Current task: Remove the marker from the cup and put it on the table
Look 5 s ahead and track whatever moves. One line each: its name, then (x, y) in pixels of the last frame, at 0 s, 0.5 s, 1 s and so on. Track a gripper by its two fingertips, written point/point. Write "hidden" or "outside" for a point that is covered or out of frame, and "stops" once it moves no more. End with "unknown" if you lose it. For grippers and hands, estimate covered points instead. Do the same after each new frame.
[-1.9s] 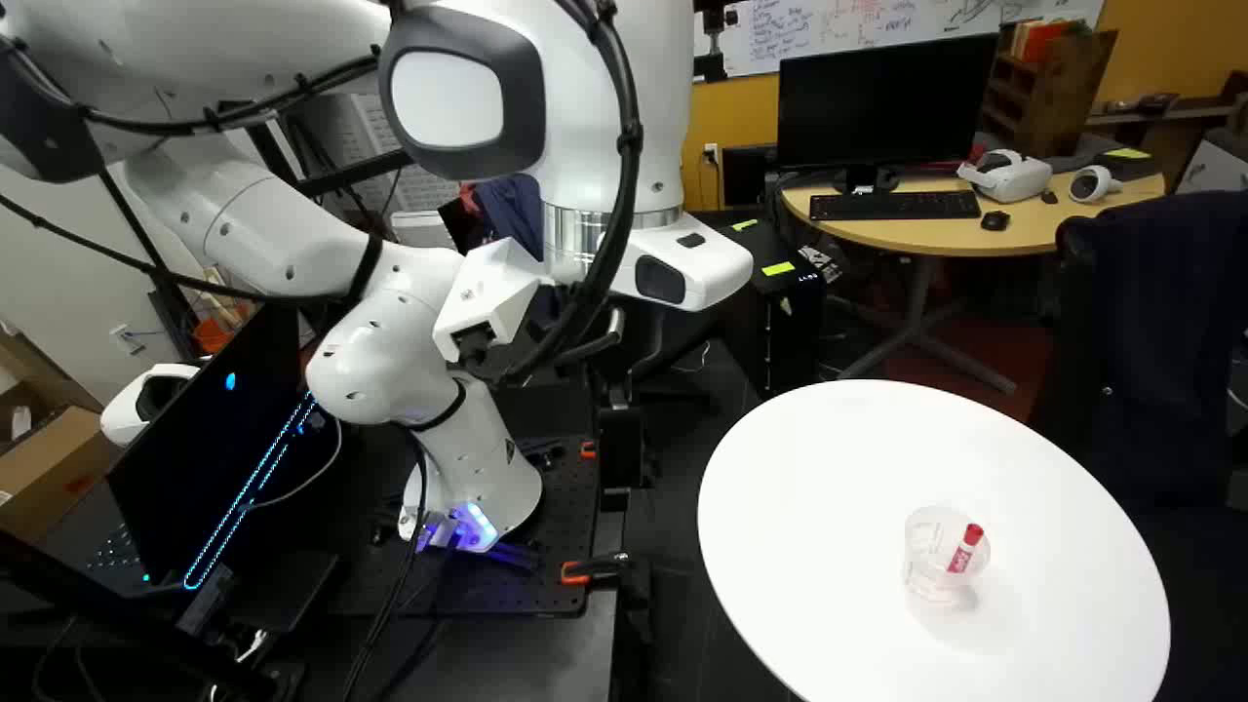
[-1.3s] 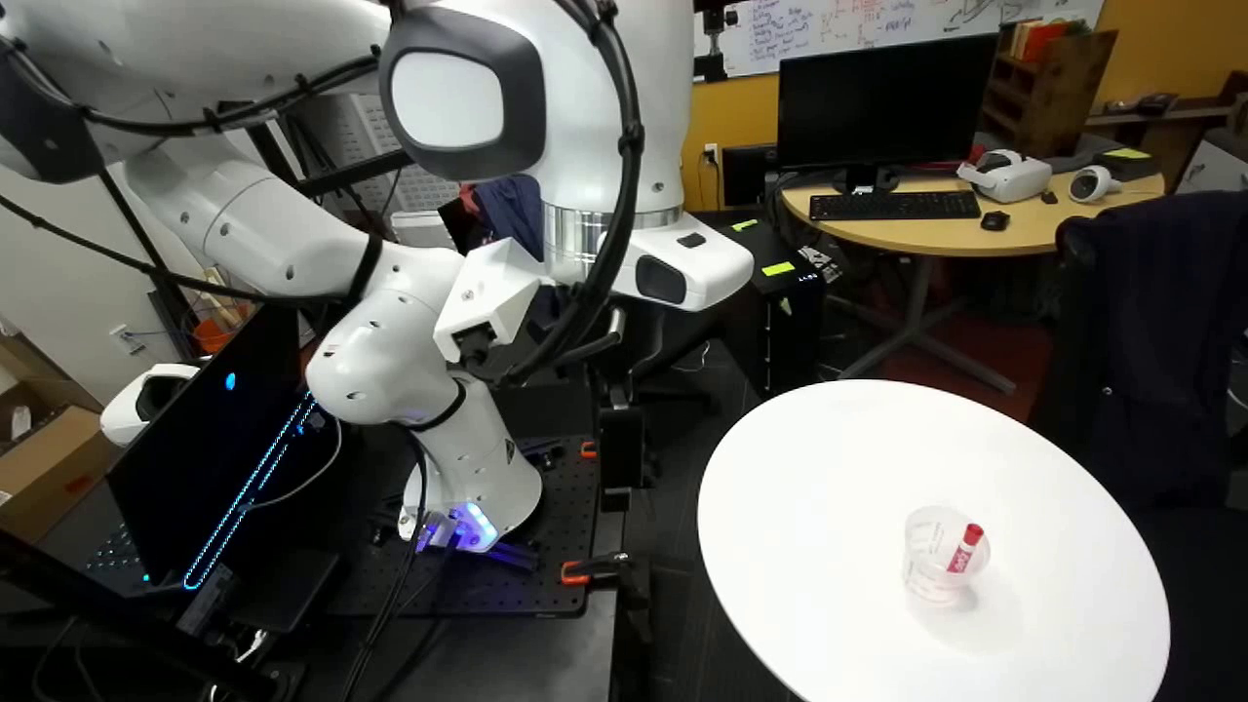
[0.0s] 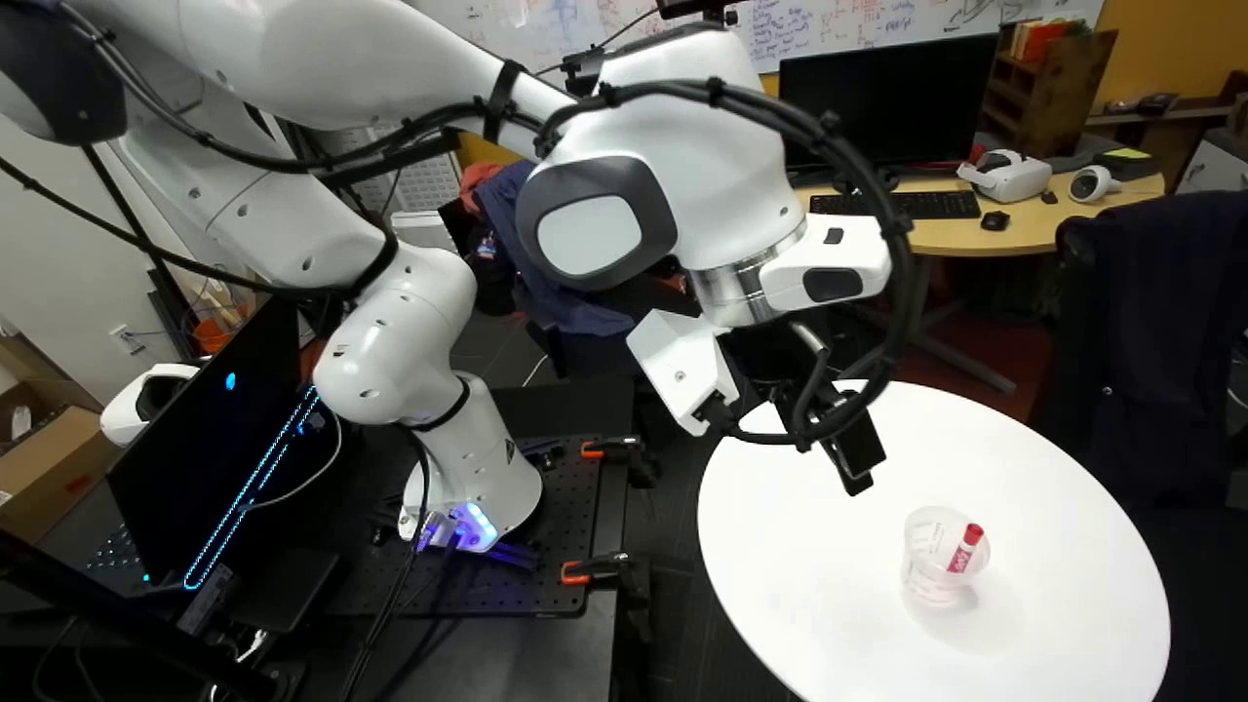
gripper: (861, 485)/(801, 431) (886, 485)/(817, 435) (919, 513)/(846, 463) (924, 515)/(851, 465) (959, 488)/(888, 439) (970, 502)/(902, 451) (986, 515)/(920, 462) (990, 539)/(930, 487) (982, 540)/(933, 497) (971, 536)/(926, 497) (965, 544)/(926, 508)

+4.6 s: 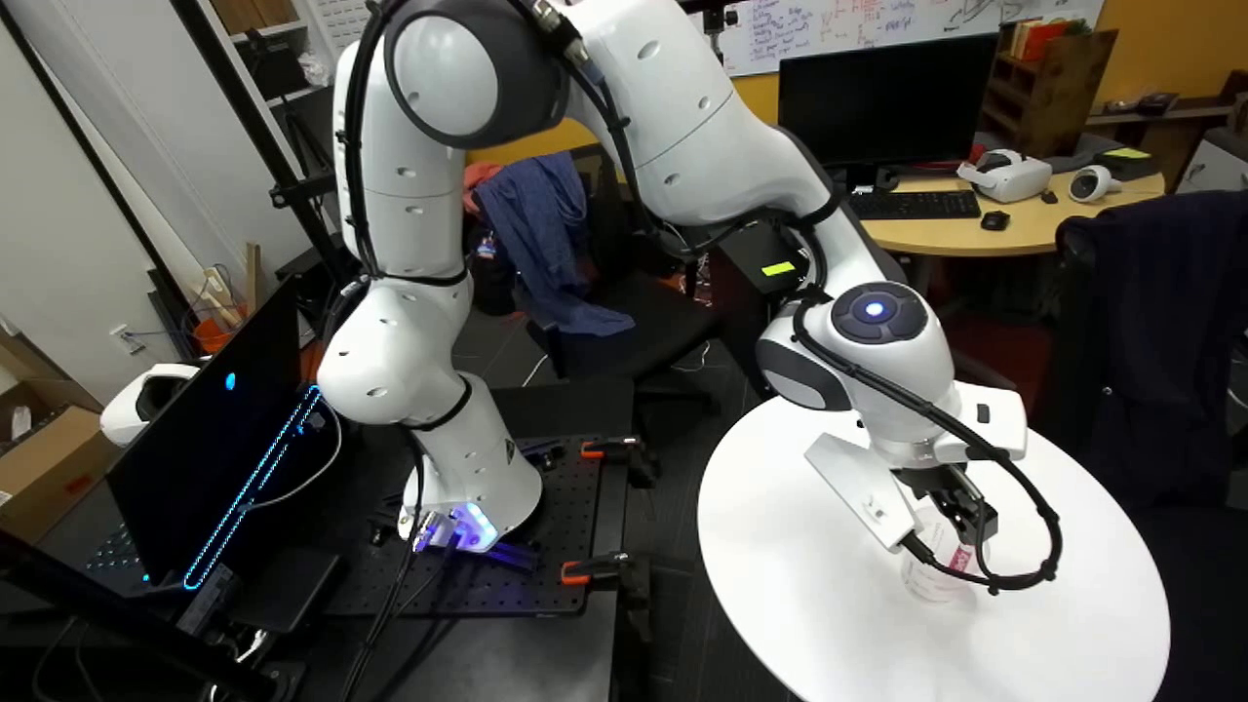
red marker: (959, 558) (959, 558) (959, 558) (959, 558) (959, 558) (960, 558) (961, 558) (961, 556) (948, 546) (922, 512) (934, 472)
gripper: (969, 539)/(925, 499) (965, 545)/(927, 510) (965, 548)/(933, 518) (970, 555)/(938, 525) (979, 560)/(948, 532) (984, 554)/(954, 528) (978, 544)/(965, 534) (979, 548)/(966, 537) (967, 539)/(954, 528) (934, 496)/(921, 486) (941, 454)/(927, 446)

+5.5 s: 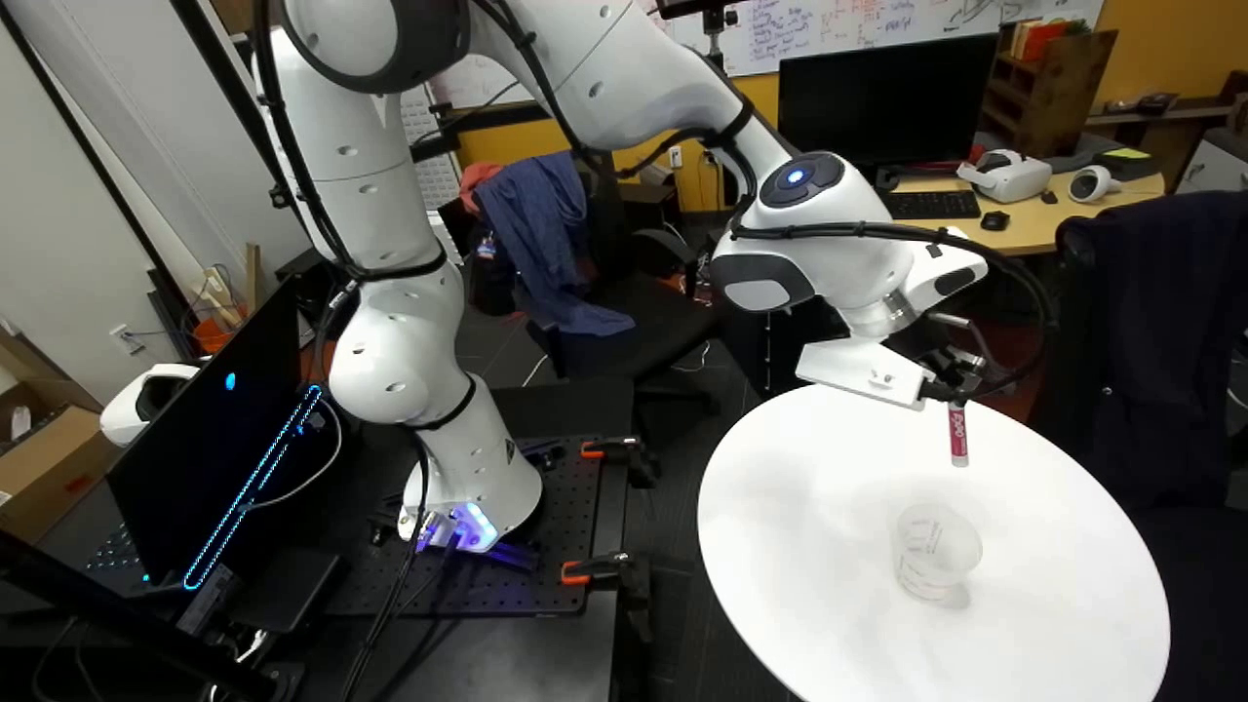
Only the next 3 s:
red marker: (957, 427) (987, 487) (1003, 496) (1009, 479) (970, 465) (948, 466) (936, 470)
gripper: (964, 401)/(948, 398) (990, 451)/(973, 450) (1016, 478)/(999, 478) (1011, 449)/(995, 451) (972, 438)/(957, 440) (959, 440)/(944, 441) (980, 437)/(928, 441)

